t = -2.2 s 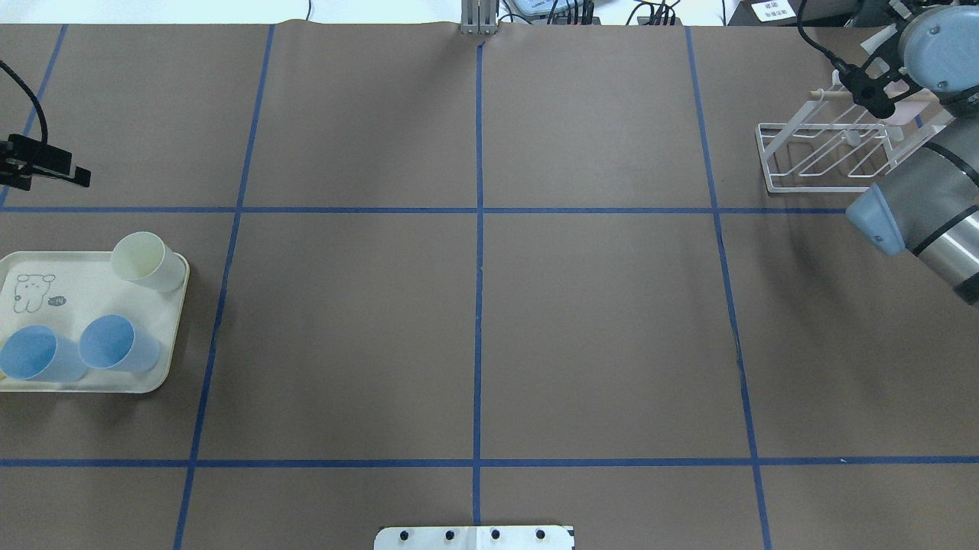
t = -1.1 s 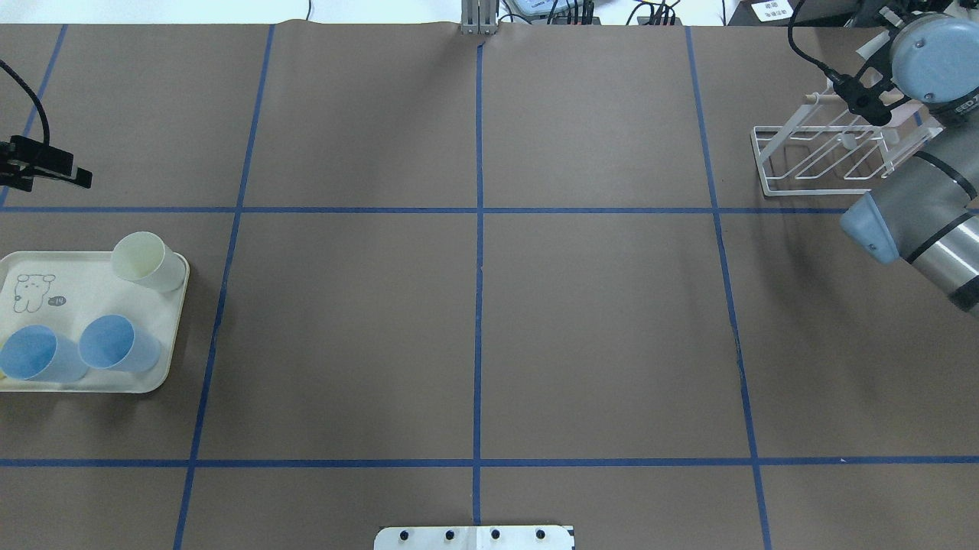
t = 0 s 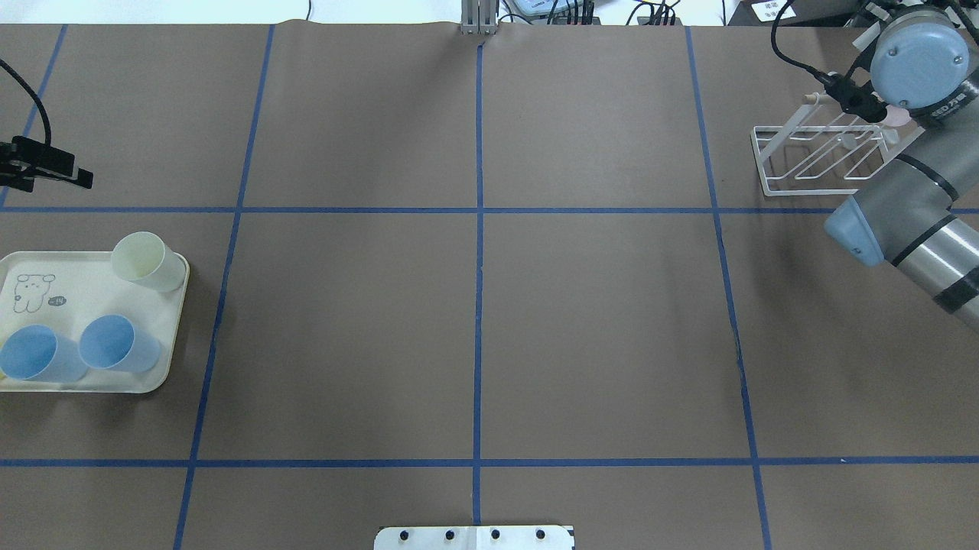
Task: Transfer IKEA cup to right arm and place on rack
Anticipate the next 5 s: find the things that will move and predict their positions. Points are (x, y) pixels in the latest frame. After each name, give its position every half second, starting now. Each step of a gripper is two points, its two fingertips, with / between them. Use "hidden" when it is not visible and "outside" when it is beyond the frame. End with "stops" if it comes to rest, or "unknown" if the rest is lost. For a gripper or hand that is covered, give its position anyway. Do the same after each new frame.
grey cup: (880, 44) (875, 48) (870, 55) (869, 58) (874, 58) (878, 54) (881, 49) (880, 43) (880, 35) (899, 43) (929, 56)
robot's right gripper: (926, 34)/(889, 11) (923, 39)/(886, 16) (917, 47)/(879, 25) (915, 51)/(877, 30) (921, 50)/(882, 29) (931, 44)/(891, 24) (932, 41)/(892, 20) (930, 41)/(891, 21) (929, 27)/(890, 5) (953, 5)/outside outside/(956, 15)

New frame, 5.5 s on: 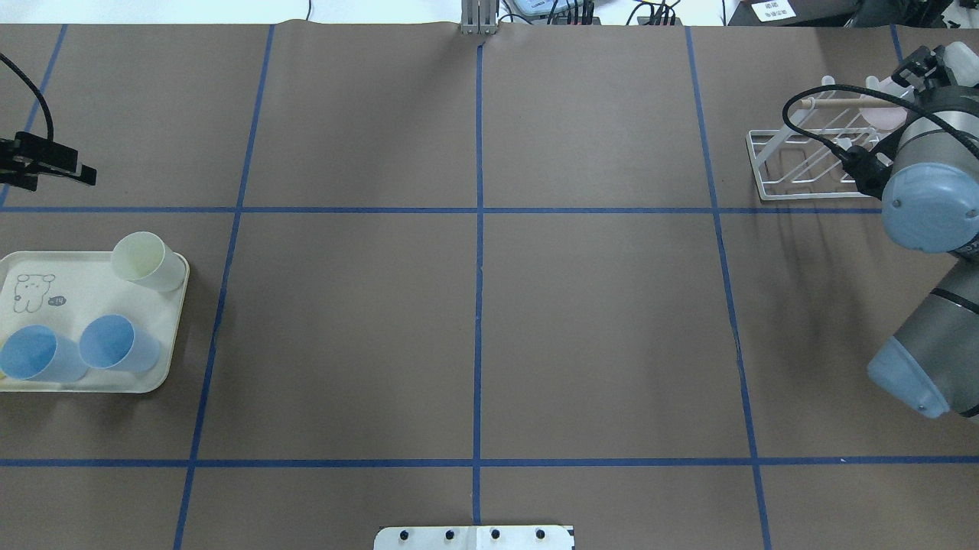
grey cup: (956, 69) (944, 89) (934, 99) (923, 105) (895, 128) (870, 153) (870, 153) (870, 153) hidden hidden hidden
robot's left gripper: (37, 183)/(92, 178) (37, 183)/(92, 178) (37, 183)/(92, 178) (37, 183)/(91, 178) (37, 183)/(91, 178) (37, 183)/(91, 179) (28, 179)/(83, 176) (10, 181)/(69, 179) (55, 207)/(113, 210) (65, 227)/(123, 231) (80, 241)/(133, 247)
robot's right gripper: (973, 84)/(934, 55) (957, 102)/(919, 75) (948, 112)/(910, 86) (938, 116)/(901, 91) (935, 120)/(884, 84) (929, 109)/(877, 71) (904, 101)/(876, 45) (798, 150)/(827, 84) (661, 173)/(716, 132) (614, 216)/(668, 181) (599, 212)/(653, 176)

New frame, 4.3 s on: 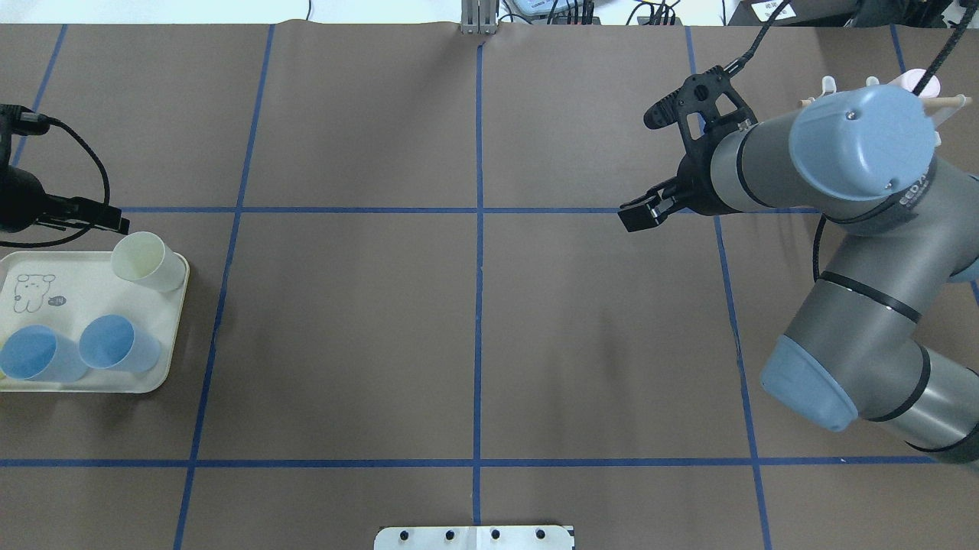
white cup: (148, 261) (148, 261) (148, 261) (148, 262) (144, 260) (158, 225) (205, 173) (260, 144) (327, 148) (361, 164) (369, 177)
robot's left gripper: (67, 222)/(124, 226) (71, 234)/(128, 239) (94, 250)/(133, 254) (112, 257)/(127, 259) (119, 259)/(120, 260) (103, 220)/(104, 220) (160, 176)/(161, 175) (227, 154)/(228, 153) (292, 158)/(293, 156) (327, 189)/(328, 187) (330, 197)/(331, 195)
robot's right gripper: (625, 211)/(679, 176) (601, 213)/(656, 178) (597, 212)/(652, 177) (596, 215)/(651, 179) (594, 215)/(649, 179) (560, 208)/(610, 165) (485, 207)/(527, 157) (436, 235)/(477, 177) (400, 261)/(438, 194) (384, 257)/(423, 188) (382, 254)/(420, 183)

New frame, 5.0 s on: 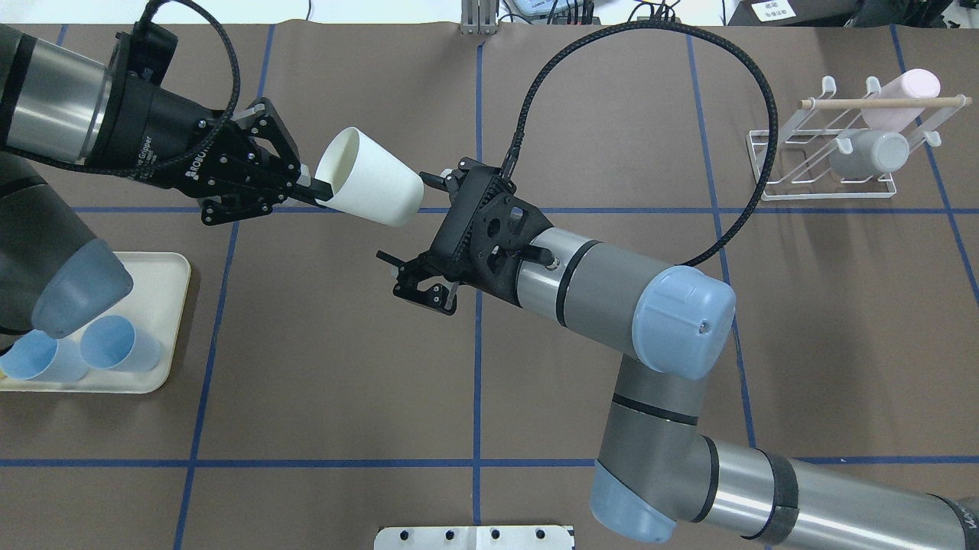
white cup: (369, 177) (367, 191) (369, 192) (371, 192) (376, 196) (381, 194) (384, 193) (398, 182) (466, 131) (571, 79) hidden
robot's left gripper: (330, 197)/(331, 195) (326, 210)/(328, 209) (327, 211)/(329, 209) (331, 210)/(333, 209) (335, 213)/(337, 212) (343, 211)/(344, 210) (346, 210)/(349, 206) (305, 210)/(342, 166) (233, 184)/(275, 140) (122, 165)/(167, 144) (11, 154)/(58, 155)
robot's right gripper: (382, 254)/(420, 183) (384, 253)/(418, 180) (384, 253)/(417, 179) (383, 253)/(417, 178) (382, 252)/(416, 176) (381, 249)/(414, 177) (381, 234)/(406, 181) (395, 225)/(420, 173) (463, 178)/(490, 129) (580, 123)/(604, 72) (705, 58)/(715, 1)

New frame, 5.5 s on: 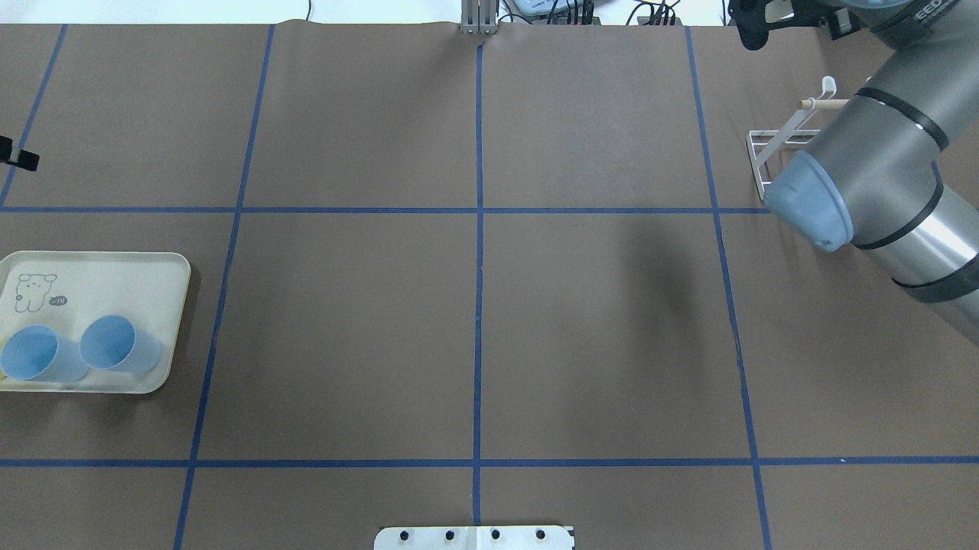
white cup: hidden (860, 15) (875, 25) (881, 38) (884, 45) (883, 46) (883, 47) (879, 52) (874, 59) (864, 71) (860, 79)
robot's right gripper: outside outside (924, 17)/outside (935, 36)/(905, 5) (923, 51)/(895, 20) (918, 57)/(890, 27) (927, 43)/(895, 15) (931, 39)/(898, 13) (923, 48)/(890, 21) (910, 58)/(878, 33) (907, 61)/(874, 35)

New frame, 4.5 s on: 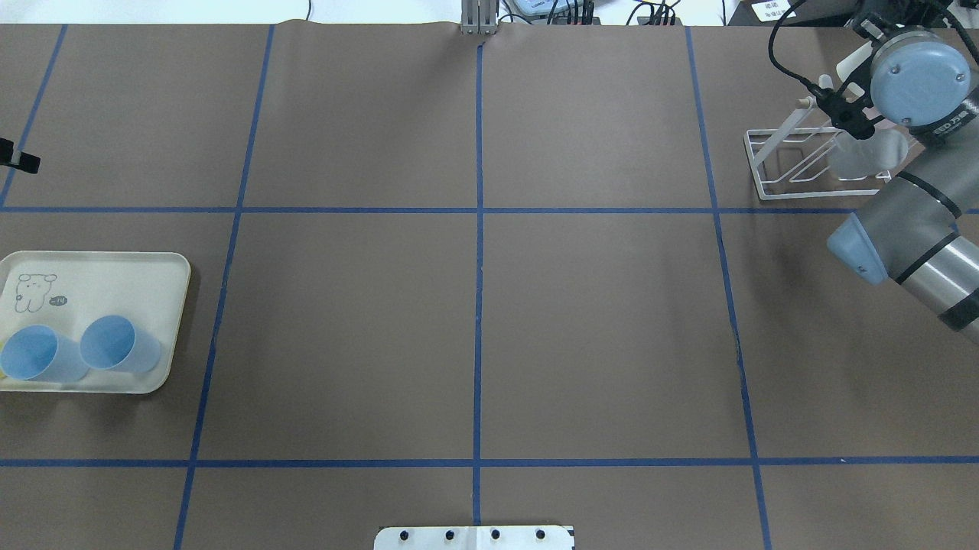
white cup: (864, 70) (861, 78) (857, 89) (854, 101) (856, 102) (858, 102) hidden hidden (858, 102) stops
robot's left gripper: outside/(35, 166) outside/(36, 166) outside/(36, 166) outside/(35, 165) outside/(26, 156) outside/(34, 189) outside outside outside outside outside
robot's right gripper: (911, 58)/(879, 32) (908, 61)/(875, 35) (909, 62)/(864, 25) (898, 43)/outside (845, 71)/(847, 4) (742, 105)/(784, 49) (630, 166)/(677, 123) (575, 192)/(626, 148) stops

